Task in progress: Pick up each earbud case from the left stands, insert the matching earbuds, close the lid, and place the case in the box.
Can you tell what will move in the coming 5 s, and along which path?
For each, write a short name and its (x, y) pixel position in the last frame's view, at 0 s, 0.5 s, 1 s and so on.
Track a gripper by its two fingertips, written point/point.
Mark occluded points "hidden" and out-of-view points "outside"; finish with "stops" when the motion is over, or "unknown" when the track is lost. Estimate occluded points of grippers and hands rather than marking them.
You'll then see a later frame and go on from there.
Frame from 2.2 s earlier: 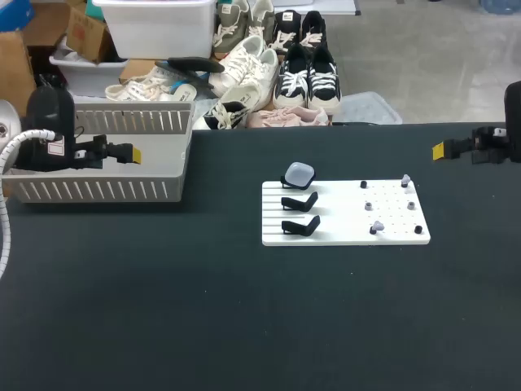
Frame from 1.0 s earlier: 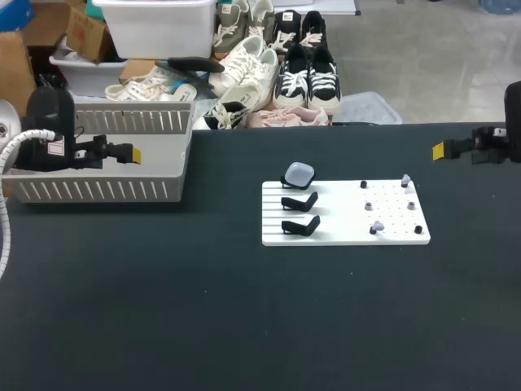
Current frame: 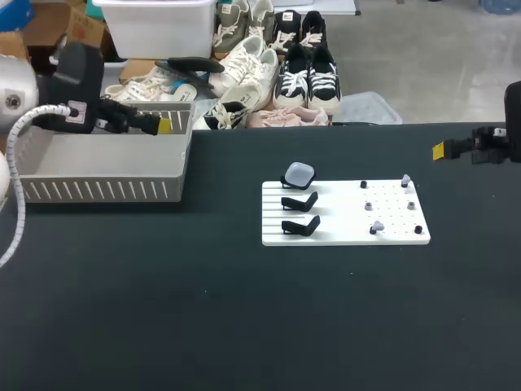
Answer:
robot's left gripper: (133, 116)/(166, 127) (171, 110)/(191, 137) (206, 122)/(214, 155) (226, 134)/(226, 166) (249, 145)/(250, 173) (270, 152)/(271, 173) (274, 156)/(276, 181) (284, 159)/(286, 183) (289, 158)/(292, 182) (290, 161)/(292, 184) (292, 165)/(294, 183)

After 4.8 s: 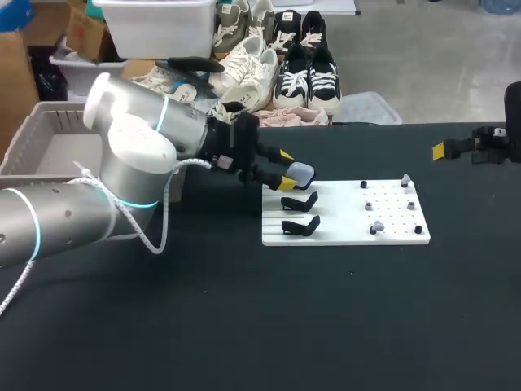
lavender earbud case: (300, 174) (300, 174) (300, 171) (284, 157) (267, 152) (260, 156) (263, 159) (280, 168) (290, 171) (294, 171) (295, 171)
robot's left gripper: (291, 163)/(293, 184) (294, 166)/(295, 184) (293, 170)/(294, 179) (279, 152)/(280, 159) (263, 154)/(263, 162) (256, 158)/(256, 167) (255, 159)/(256, 167) (273, 169)/(273, 178) (288, 173)/(288, 183) stops
robot's right gripper: (436, 154)/(472, 157) (436, 154)/(472, 157) (436, 154)/(472, 157) (436, 154)/(472, 157) (436, 154)/(472, 157) (436, 154)/(472, 157) (436, 154)/(472, 157) (436, 154)/(472, 157) (408, 162)/(442, 153) (362, 174)/(394, 154) (344, 180)/(375, 159)

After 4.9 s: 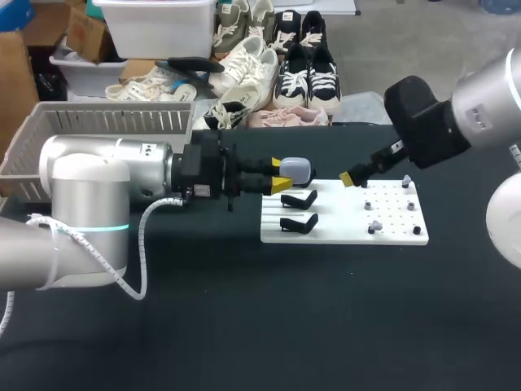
robot's right gripper: (345, 180)/(377, 159) (331, 179)/(362, 158) (309, 177)/(341, 156) (302, 177)/(334, 157) (301, 175)/(334, 156) (301, 159)/(335, 139) (351, 147)/(390, 122) (383, 167)/(424, 139) (389, 177)/(429, 153) (392, 178)/(423, 161) (400, 180)/(419, 170)

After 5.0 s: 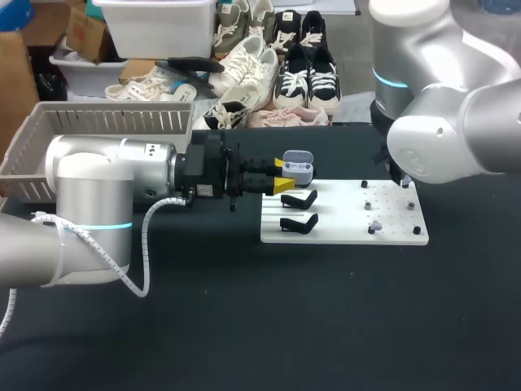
lavender earbud: (406, 179) (406, 179) hidden hidden hidden hidden hidden (405, 178) (395, 177) (368, 175) (344, 169)
robot's right gripper: (400, 180)/(419, 169) (400, 184)/(418, 175) (401, 185)/(416, 177) (403, 183)/(415, 177) (404, 183)/(413, 178) (405, 184)/(412, 180) (405, 184)/(412, 181) (405, 179)/(412, 176) (394, 181)/(401, 178) (361, 179)/(369, 175) (340, 173)/(348, 168)

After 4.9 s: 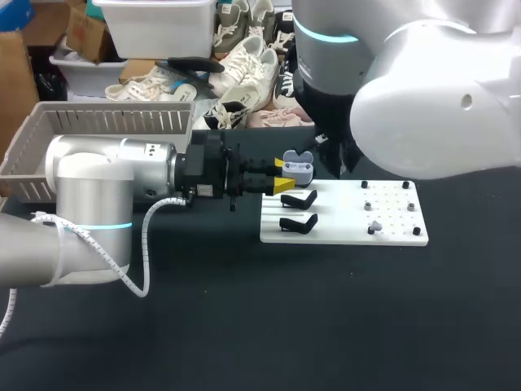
lavender earbud: (344, 169) (344, 171) (335, 172) (334, 171) (322, 164) (314, 160) (311, 157) (304, 157) (304, 158) (305, 161) (305, 164)
robot's right gripper: (339, 172)/(347, 168) (340, 175)/(348, 171) (333, 175)/(342, 174) (330, 174)/(340, 173) (321, 164)/(330, 165) (310, 160)/(319, 161) (308, 158)/(317, 160) (302, 158)/(310, 159) (302, 160)/(311, 160) (303, 162)/(311, 163) (303, 166)/(312, 167)

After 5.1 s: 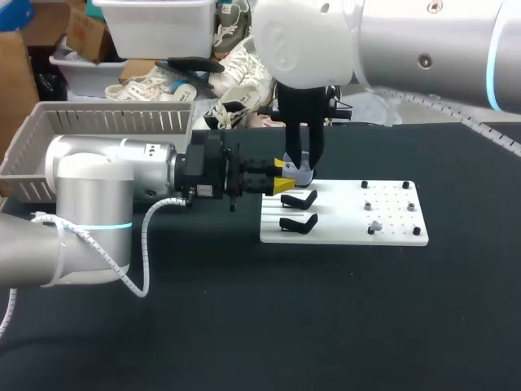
robot's right gripper: (303, 166)/(311, 167) (290, 161)/(315, 163) (304, 156)/(345, 161) (357, 189)/(384, 196) (367, 211)/(393, 220) (373, 216)/(402, 223) (370, 222)/(392, 227) (370, 224)/(389, 228) (371, 225)/(386, 228) (370, 226)/(385, 229) (374, 228)/(381, 229)

